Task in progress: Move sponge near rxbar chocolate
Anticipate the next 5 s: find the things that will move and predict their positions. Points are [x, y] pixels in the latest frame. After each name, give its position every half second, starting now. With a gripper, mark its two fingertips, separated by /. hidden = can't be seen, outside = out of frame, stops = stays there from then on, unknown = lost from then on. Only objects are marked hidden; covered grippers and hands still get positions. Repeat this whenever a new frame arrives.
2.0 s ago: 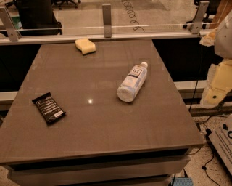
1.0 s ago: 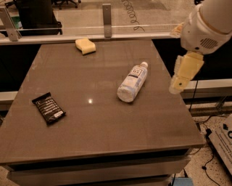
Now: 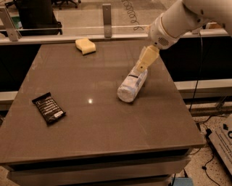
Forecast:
robot gripper with yellow fingers: [137, 72]/[146, 29] [128, 66]/[142, 30] [127, 65]/[141, 31] [115, 60]/[131, 31] [104, 56]/[121, 32] [94, 56]/[110, 36] [85, 58]/[100, 38] [82, 58]/[96, 39] [82, 55]/[92, 40] [84, 53]/[88, 41] [84, 56]/[88, 45]

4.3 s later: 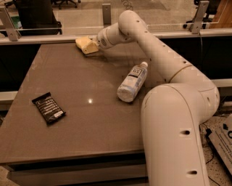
yellow sponge: [86, 45] [84, 48] [83, 50] [80, 53] [74, 57] [68, 61] [63, 69] [55, 78] [49, 86] [44, 91] [41, 93]
black rxbar chocolate bar: [49, 109] [49, 109] [49, 109] [49, 109] [49, 109] [49, 109] [49, 109] [49, 109] [49, 110] [49, 113] [48, 115]
robot gripper with yellow fingers: [84, 52]/[89, 40] [84, 55]/[88, 44] [84, 57]/[87, 47] [83, 61]/[85, 51] [79, 65]/[79, 55] [75, 69]/[74, 59] [71, 76]/[69, 65] [63, 85]/[61, 74] [59, 93]/[55, 81] [54, 97]/[50, 84] [51, 99]/[47, 86]

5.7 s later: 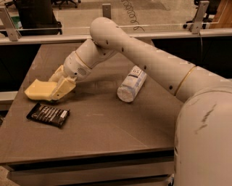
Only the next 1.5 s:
robot gripper with yellow fingers: [51, 98]/[47, 85] [59, 103]/[52, 73] [65, 103]/[56, 68] [76, 90]/[71, 53]

